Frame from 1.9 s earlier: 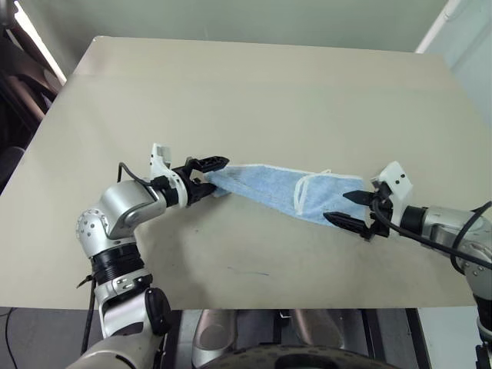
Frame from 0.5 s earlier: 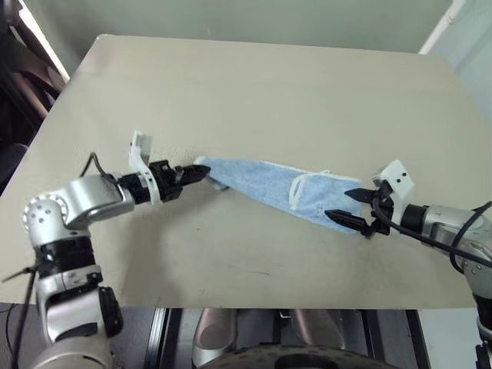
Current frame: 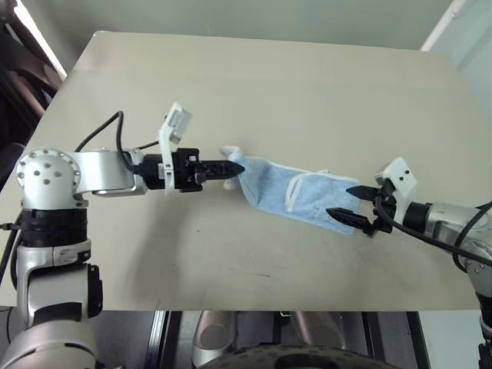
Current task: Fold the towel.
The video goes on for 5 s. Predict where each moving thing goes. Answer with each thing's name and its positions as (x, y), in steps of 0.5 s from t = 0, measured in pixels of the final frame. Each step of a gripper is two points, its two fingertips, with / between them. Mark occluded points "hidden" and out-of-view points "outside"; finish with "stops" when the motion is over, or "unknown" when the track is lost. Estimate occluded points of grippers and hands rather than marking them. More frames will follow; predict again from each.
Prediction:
light blue towel: (296, 193) (310, 195) (319, 196) (325, 197) (331, 197) stops
left gripper: (245, 168)/(244, 171) (285, 188)/(284, 191) (321, 196)/(320, 198) (345, 214)/(344, 217) (358, 205)/(360, 218) (371, 176)/(375, 207) (361, 195)/(358, 228) (346, 191)/(338, 223) (299, 152)/(297, 183) (282, 157)/(286, 185) (282, 160)/(288, 187)
right gripper: (345, 190)/(325, 210) (361, 187)/(340, 206) (380, 189)/(354, 206) (389, 190)/(361, 207) (399, 192)/(369, 208) (403, 188)/(373, 204) (404, 184)/(374, 200) (400, 182)/(370, 200) (343, 176)/(320, 203) (321, 181)/(305, 204) (318, 193)/(311, 202)

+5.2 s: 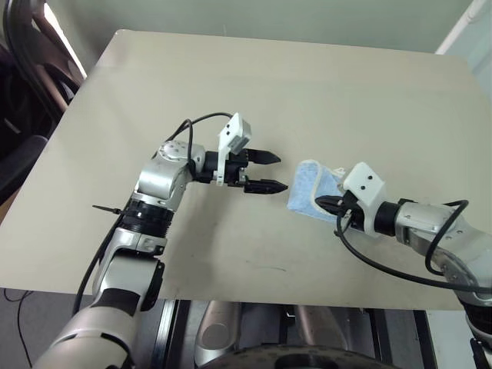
left gripper: (281, 160)/(288, 187) (281, 162)/(288, 189) (281, 167)/(288, 194) stops
right gripper: (316, 198)/(314, 201) (316, 191)/(307, 206) (317, 195)/(311, 204) (324, 196)/(316, 209) (330, 197)/(320, 213) (332, 194)/(322, 211) (330, 195)/(321, 212) (331, 193)/(321, 210) (340, 186)/(329, 203) (349, 180)/(337, 195) (381, 171)/(365, 184)

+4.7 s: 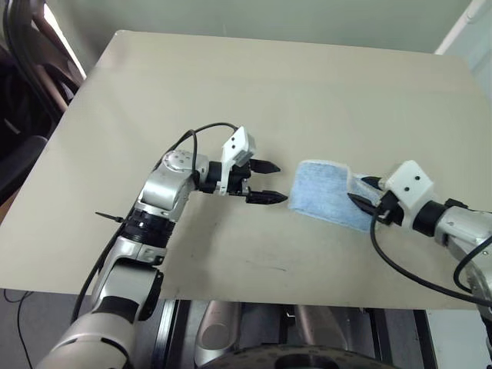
light blue towel: (334, 195) (334, 195) (334, 195) (334, 195) (334, 198) (334, 199) (334, 199) (330, 197) (325, 195) stops
left gripper: (281, 170)/(288, 198) (283, 168)/(291, 198) (296, 148)/(302, 171) (318, 184)/(318, 187) (330, 200)/(330, 202) (326, 196)/(326, 198) (300, 151)/(307, 167) (271, 164)/(280, 193) (267, 171)/(274, 201) (267, 174)/(275, 203) (270, 174)/(279, 203)
right gripper: (360, 178)/(347, 193) (396, 165)/(377, 178) (377, 155)/(354, 168) (343, 158)/(341, 161) (344, 181)/(343, 183) (343, 181)/(341, 184) (381, 169)/(364, 172) (382, 187)/(382, 190) (364, 194)/(367, 200) (344, 195)/(348, 201) (343, 201)/(344, 204)

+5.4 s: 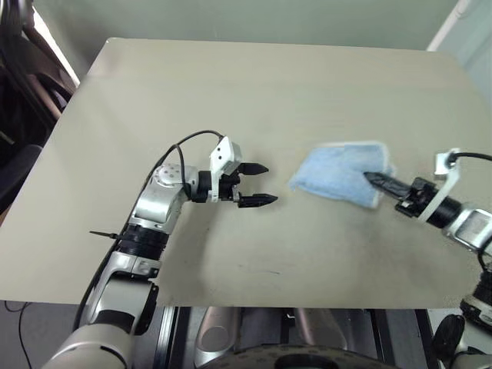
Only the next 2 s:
light blue towel: (344, 174) (439, 141) (455, 164) (457, 168) (453, 166)
right gripper: (364, 173)/(365, 175) (454, 136)/(453, 139) (466, 169)/(464, 173) (470, 165)/(470, 175) (470, 181)/(471, 191)

